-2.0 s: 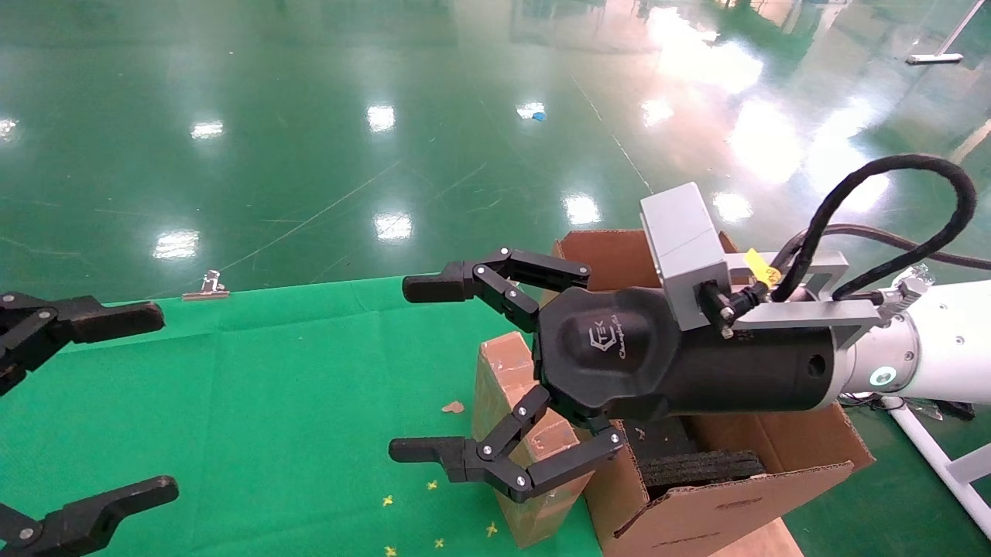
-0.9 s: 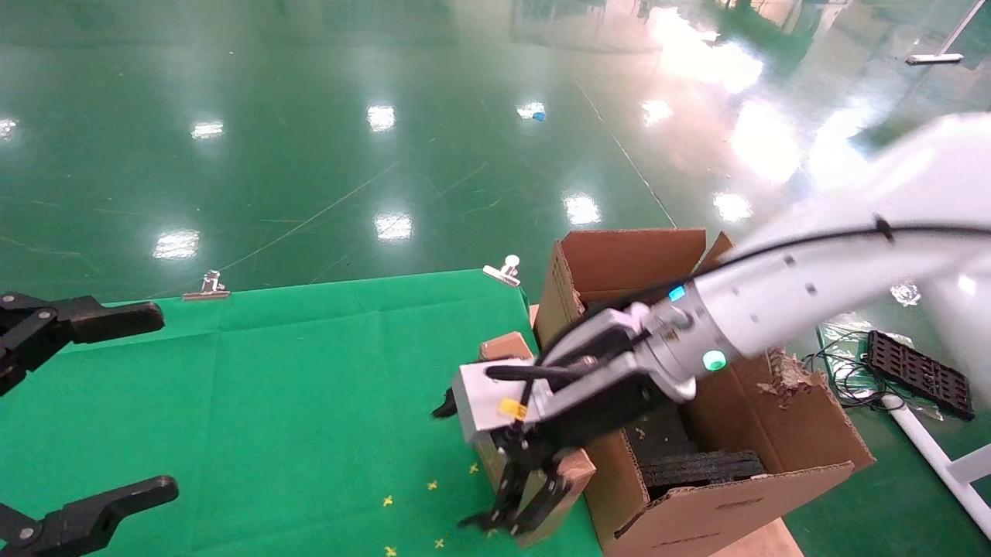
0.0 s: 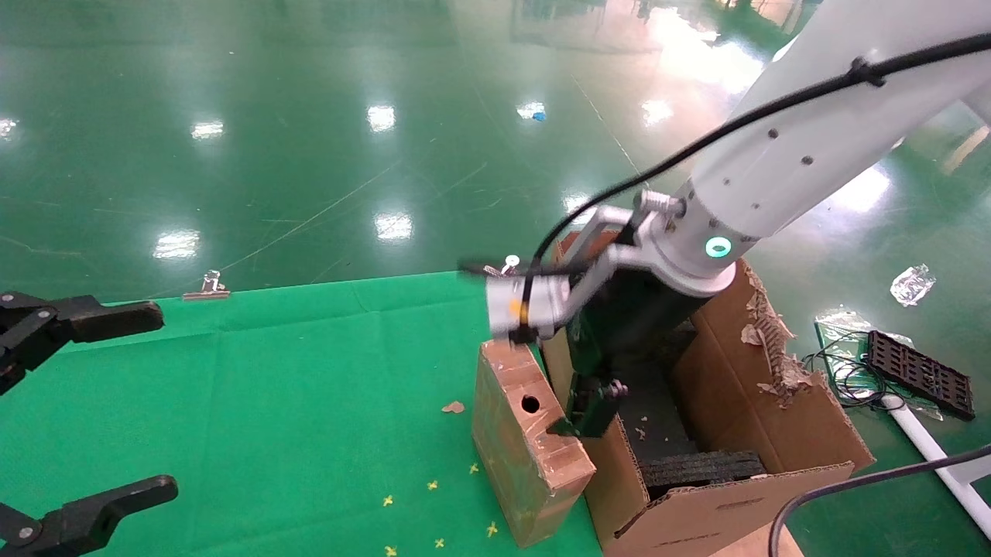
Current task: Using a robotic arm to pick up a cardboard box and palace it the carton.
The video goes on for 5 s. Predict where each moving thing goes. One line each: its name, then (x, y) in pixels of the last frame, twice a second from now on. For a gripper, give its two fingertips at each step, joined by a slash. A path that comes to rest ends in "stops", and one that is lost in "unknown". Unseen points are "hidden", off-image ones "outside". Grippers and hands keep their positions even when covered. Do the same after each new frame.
small brown cardboard box: (528, 439) (528, 439) (528, 439) (534, 438) (537, 433) (647, 290) (717, 232) (730, 300) (743, 368) (732, 380) (728, 386)
robot's left gripper: outside/(35, 391) outside/(35, 391) outside/(36, 392) (53, 552)/(47, 398) (76, 511)/(70, 418) (86, 474)/(84, 445) (86, 463)/(86, 455) (86, 473)/(84, 446) (75, 512)/(69, 417) (51, 554)/(45, 397) outside/(36, 392)
robot's right gripper: (549, 448)/(536, 375) (517, 445)/(548, 392) (520, 456)/(553, 407) (532, 459)/(560, 417) (532, 405)/(549, 383) (602, 204)/(612, 197) (722, 246)/(733, 243) (750, 319)/(762, 317) (746, 357)/(757, 355) (731, 384)/(740, 383) (728, 387)/(739, 385)

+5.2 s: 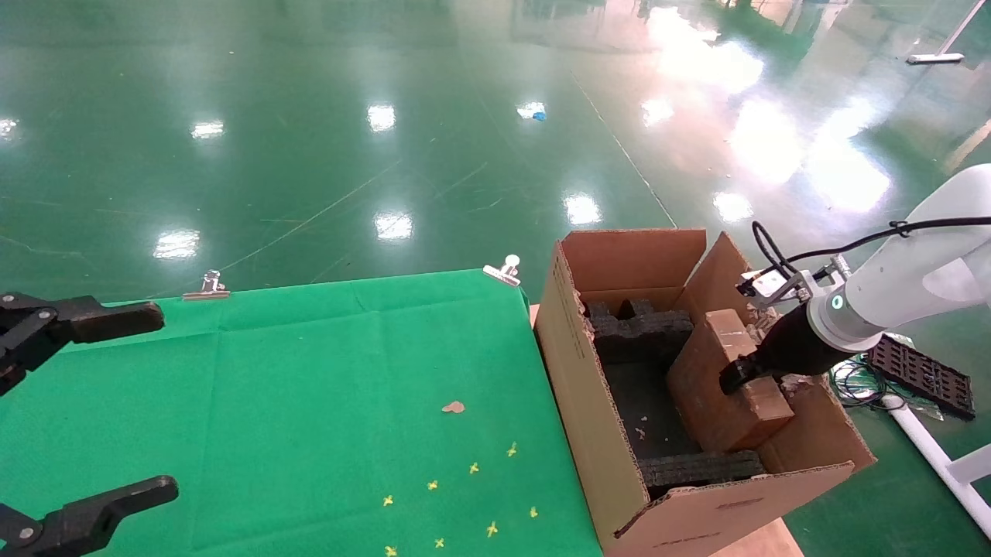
small brown cardboard box: (728, 387) (687, 425) stops
robot's right gripper: (729, 387)/(744, 383) (716, 336)/(748, 326) (713, 208)/(759, 186) (610, 238)/(648, 208) (501, 299)/(529, 258) (435, 351)/(455, 288) (410, 416)/(420, 313) (415, 463)/(418, 330) (413, 455)/(418, 327) stops

